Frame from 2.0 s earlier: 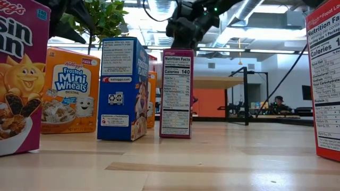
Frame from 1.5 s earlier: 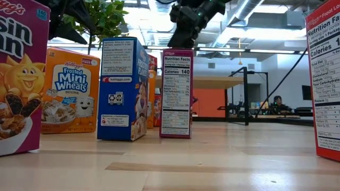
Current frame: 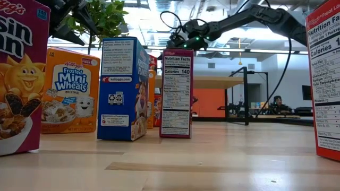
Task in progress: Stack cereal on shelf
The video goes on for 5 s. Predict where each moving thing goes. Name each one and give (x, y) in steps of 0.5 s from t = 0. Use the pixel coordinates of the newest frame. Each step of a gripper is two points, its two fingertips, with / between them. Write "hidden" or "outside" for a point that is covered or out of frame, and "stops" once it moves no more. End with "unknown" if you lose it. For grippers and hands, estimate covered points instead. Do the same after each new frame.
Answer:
robot's right gripper: (157, 58)/(161, 62) (154, 62)/(158, 66) (159, 60)/(162, 65) (147, 47)/(150, 50) (140, 52)/(140, 52) (139, 50)/(139, 51) (137, 47)/(137, 47) (133, 50)/(133, 50) (134, 56)/(135, 56) (138, 55)/(138, 55) (137, 54)/(137, 54)

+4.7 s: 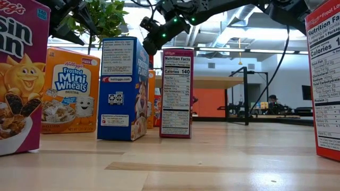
robot's left gripper: (85, 44)/(97, 34) (85, 45)/(97, 35) (85, 45)/(97, 35) (85, 45)/(97, 35) (85, 45)/(97, 35) (85, 45)/(97, 35) (85, 45)/(97, 35) (84, 45)/(97, 35) (84, 46)/(96, 36) (85, 47)/(95, 36) (82, 50)/(90, 41)
robot's right gripper: (137, 54)/(137, 54) (137, 54)/(137, 53) (136, 52)/(136, 52) (136, 51)/(136, 51) (135, 52)/(135, 51) (131, 60)/(131, 60) (133, 61)/(133, 61) (137, 63)/(137, 62) (144, 46)/(145, 45) (183, 31)/(180, 38) (166, 64)/(163, 68)

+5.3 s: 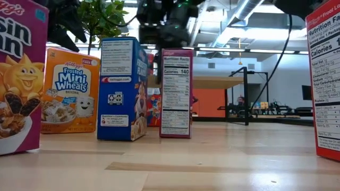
robot's right gripper: (157, 82)/(155, 85) (141, 88)/(140, 88) (139, 91)/(139, 92) (140, 92)/(141, 92) (145, 94)/(146, 94) (148, 94)/(147, 95) (146, 93)/(145, 94) (141, 91)/(141, 93) (141, 103)/(141, 104) (144, 104)/(144, 104) (145, 99)/(145, 100)

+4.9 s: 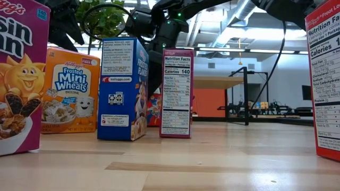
red Froot Loops box: (157, 110) (154, 96) (142, 32) (163, 24) (176, 19) (164, 31) (152, 43) (147, 57) (147, 59) stops
robot's right gripper: (145, 99)/(145, 100) (146, 85)/(147, 87) (148, 22)/(149, 28) (142, 18)/(143, 26) (192, 9)/(192, 16) (181, 32)/(183, 38) (156, 40)/(157, 45) (150, 56)/(152, 59) (148, 59)/(152, 63) (150, 62)/(154, 66) (150, 62)/(153, 66)

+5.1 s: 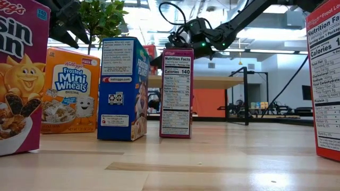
robot's right gripper: (150, 63)/(154, 66) (151, 64)/(155, 68) (158, 57)/(162, 61) (163, 63)/(165, 66) (160, 63)/(161, 64) (157, 60)/(158, 61) (156, 58)/(157, 59) (163, 49)/(164, 50) (154, 54)/(155, 55) (151, 58)/(152, 59) (154, 59)/(155, 60)

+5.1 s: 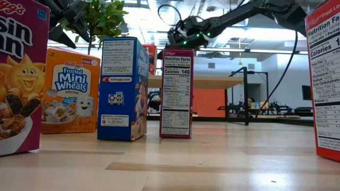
robot's right gripper: (155, 56)/(156, 57) (163, 60)/(164, 61) (159, 60)/(159, 61) (155, 60)/(155, 60) (182, 33)/(182, 34) (225, 3)/(224, 12) outside/(284, 4) outside outside outside/(339, 31) outside

